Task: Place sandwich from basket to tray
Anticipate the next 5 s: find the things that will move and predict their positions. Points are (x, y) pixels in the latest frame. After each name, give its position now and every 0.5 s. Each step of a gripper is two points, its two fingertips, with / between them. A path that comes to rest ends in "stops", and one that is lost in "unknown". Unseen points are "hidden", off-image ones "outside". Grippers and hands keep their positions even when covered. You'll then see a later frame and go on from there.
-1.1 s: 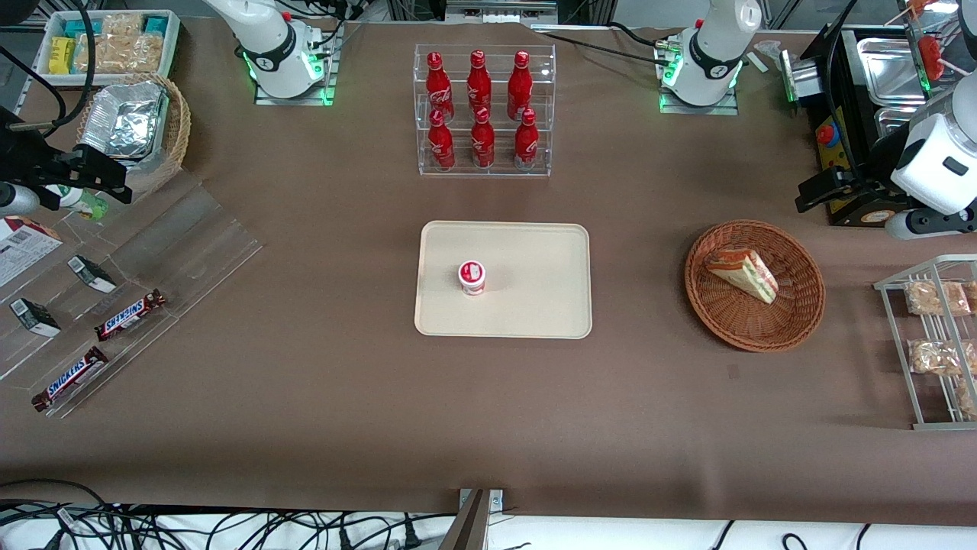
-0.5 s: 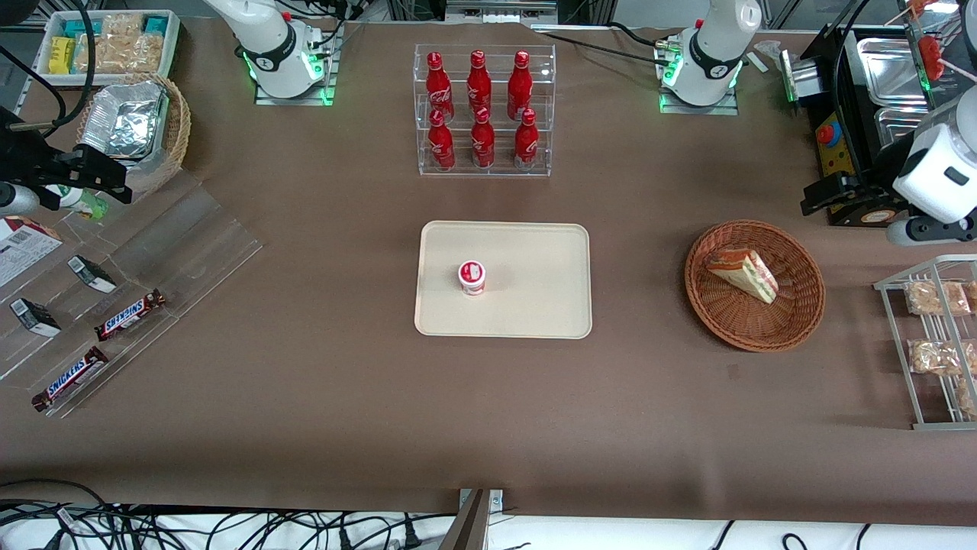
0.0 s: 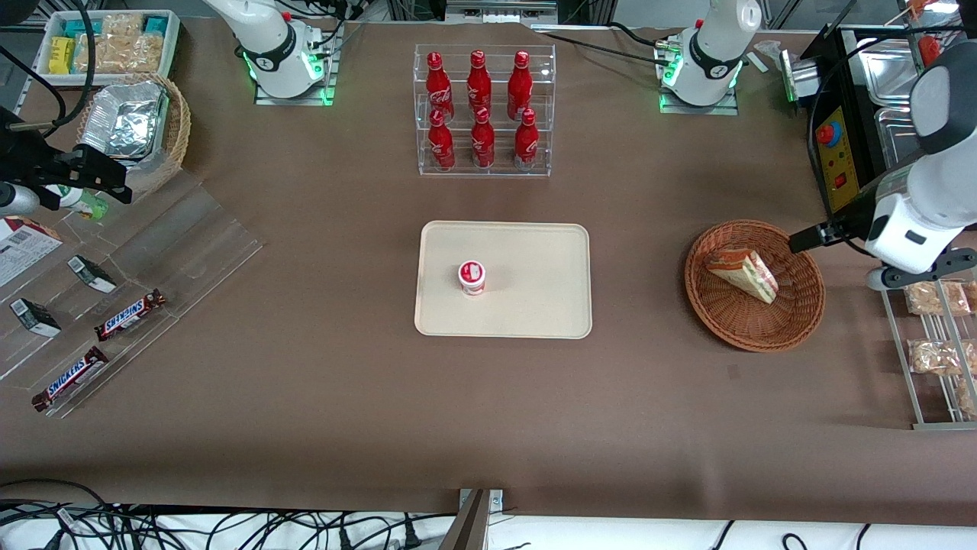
wrapped triangular sandwich: (743, 273) (743, 273) (743, 273) (743, 274) (743, 276) (747, 277) (782, 270) (780, 269) (722, 267) (642, 266) (584, 272)
gripper: (792, 248)/(842, 233) (768, 273)/(804, 244) (748, 283)/(774, 252) (741, 285)/(763, 256) (732, 283)/(748, 262) (737, 278)/(745, 268) (773, 264)/(779, 258) (782, 257)/(790, 252) (719, 255)/(728, 251) (624, 242)/(634, 242) (572, 255)/(581, 256)

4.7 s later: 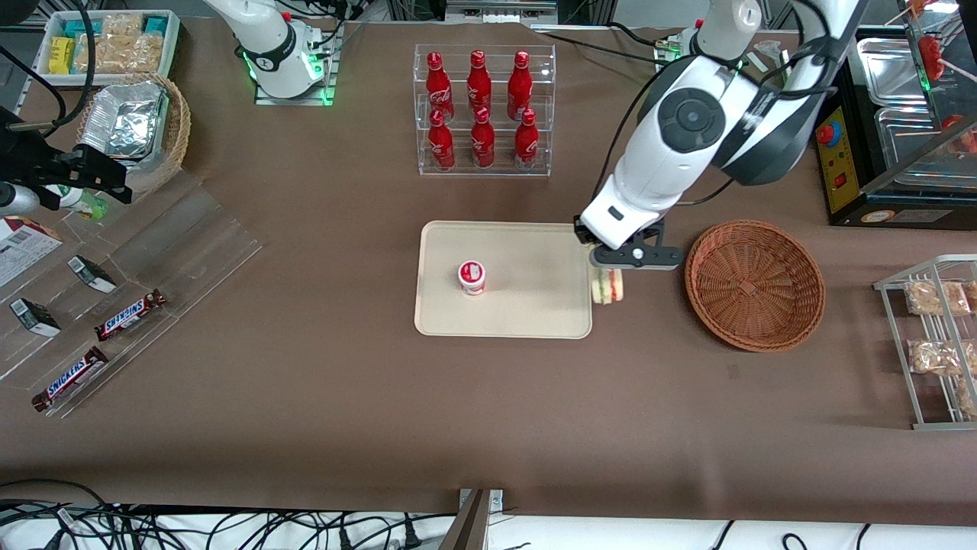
wrapped triangular sandwich: (606, 267) (567, 275) (555, 276) stops
gripper: (595, 247)/(605, 247) (560, 260)/(569, 261) (547, 265)/(556, 266) (543, 264)/(551, 266) (536, 264)/(558, 268) (532, 272)/(574, 276) (578, 288)/(626, 282) (643, 292)/(694, 277) (690, 276)/(744, 263) (761, 236)/(820, 232) (809, 200)/(873, 204)

